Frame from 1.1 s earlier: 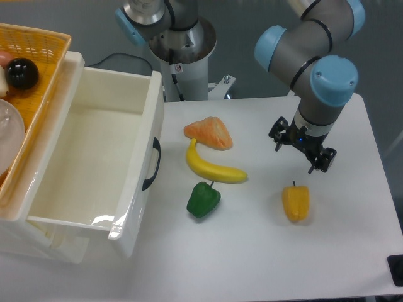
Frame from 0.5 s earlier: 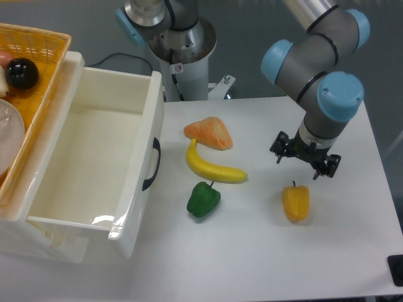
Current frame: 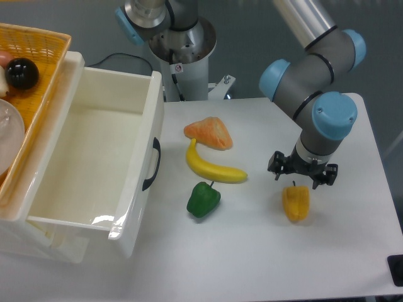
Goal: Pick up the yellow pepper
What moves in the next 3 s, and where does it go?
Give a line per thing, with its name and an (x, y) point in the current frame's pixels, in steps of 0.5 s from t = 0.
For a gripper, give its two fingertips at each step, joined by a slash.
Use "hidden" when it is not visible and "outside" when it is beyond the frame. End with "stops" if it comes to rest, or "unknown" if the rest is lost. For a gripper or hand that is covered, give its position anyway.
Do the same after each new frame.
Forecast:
yellow bell pepper: (296, 203) (296, 203) (295, 203) (295, 204) (298, 203) (301, 193) (300, 182)
gripper: (313, 185)/(278, 178) (318, 195)/(284, 189) (314, 197)/(281, 191) (307, 198)/(283, 194) (300, 198)/(292, 196) (309, 191)/(301, 189) (305, 169)/(296, 165)

